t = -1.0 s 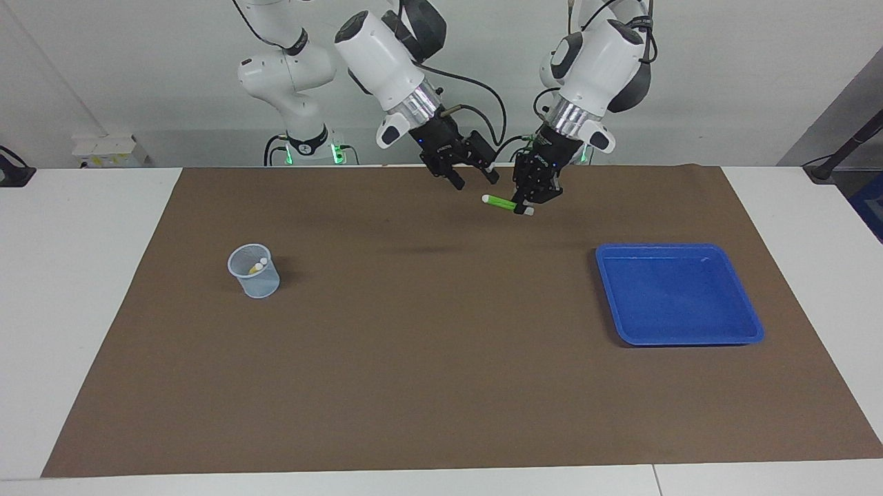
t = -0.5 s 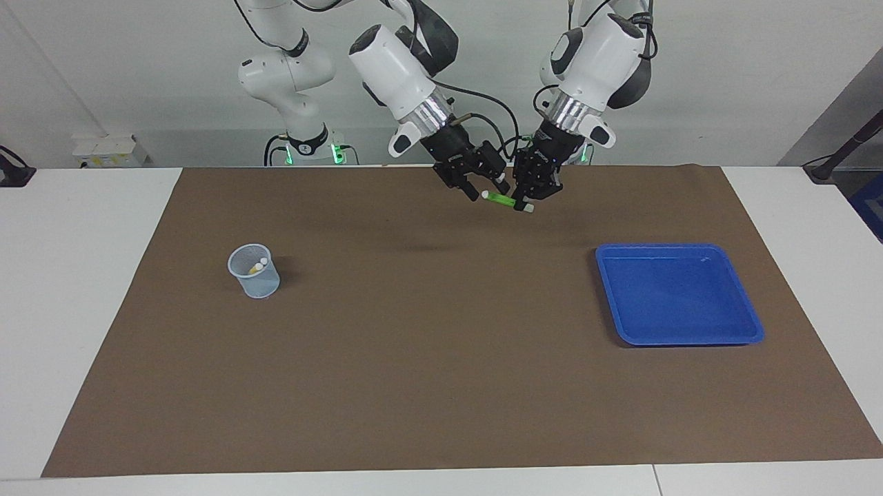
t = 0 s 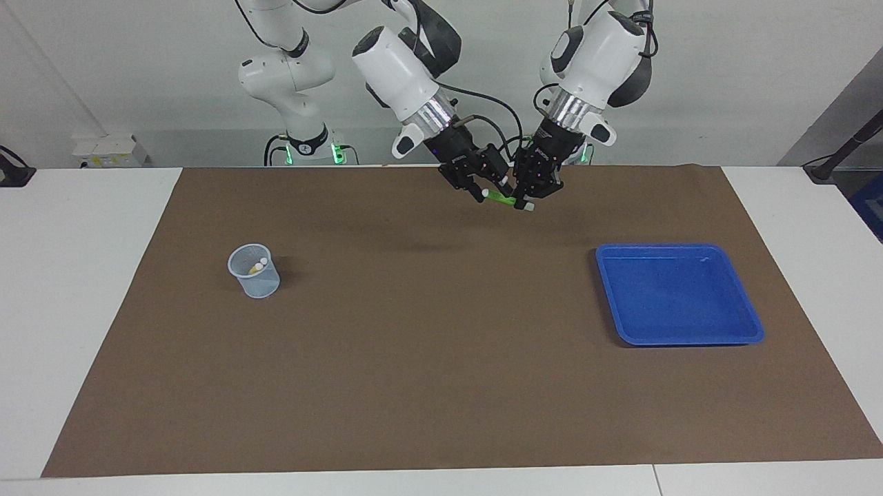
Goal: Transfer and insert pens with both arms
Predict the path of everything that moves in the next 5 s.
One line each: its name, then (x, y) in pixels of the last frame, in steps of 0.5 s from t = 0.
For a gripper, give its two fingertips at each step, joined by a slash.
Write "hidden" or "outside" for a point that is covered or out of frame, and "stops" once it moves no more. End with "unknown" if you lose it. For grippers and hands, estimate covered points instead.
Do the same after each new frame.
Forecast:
green pen with white ends: (508, 200) (508, 198) (508, 199) (496, 210) (432, 229) (370, 231) (295, 236) (266, 247) (257, 266) (257, 274) (257, 274)
robot's left gripper: (518, 208)/(514, 204) (518, 207)/(514, 203) (519, 207)/(514, 202) (529, 209)/(511, 190) (548, 208)/(545, 189) (597, 193)/(608, 182) (633, 186)/(657, 183) (654, 178)/(691, 178) (648, 181)/(687, 181) (636, 187)/(675, 185) (647, 200)/(689, 199)
robot's right gripper: (484, 200)/(509, 195) (496, 201)/(503, 199) (496, 201)/(502, 200) (482, 211)/(488, 210) (423, 232)/(430, 230) (367, 236)/(374, 234) (292, 241)/(300, 237) (265, 245)/(272, 241) (256, 259)/(264, 255) (246, 263)/(264, 253) (229, 257)/(269, 237)

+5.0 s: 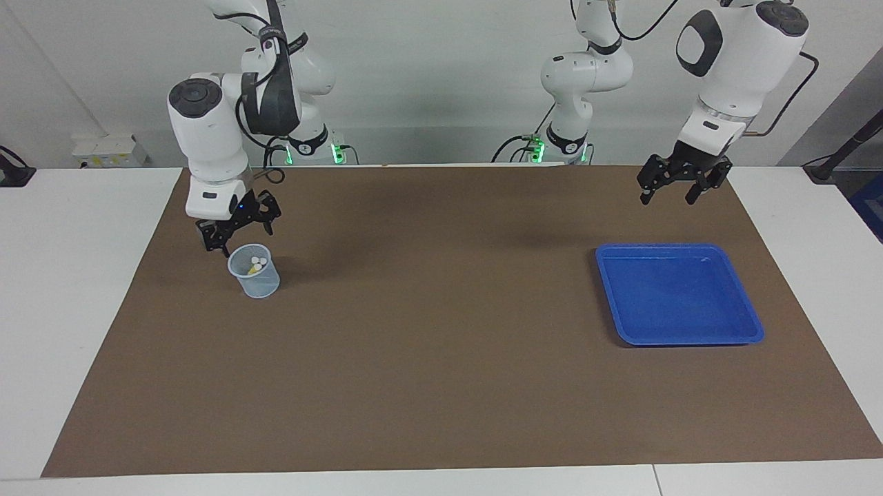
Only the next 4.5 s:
robot's left gripper: (647, 201)/(689, 201) (660, 200)/(705, 200) (659, 197)/(705, 196) (653, 198)/(698, 195) (664, 196)/(710, 196) stops
robot's right gripper: (229, 255)/(268, 234) (230, 221)/(274, 202) (255, 214)/(298, 195) (226, 198)/(275, 184) (225, 205)/(275, 193) (235, 205)/(285, 194) (237, 203)/(287, 193) (234, 202)/(284, 193) (220, 193)/(271, 186) (212, 191)/(263, 184)

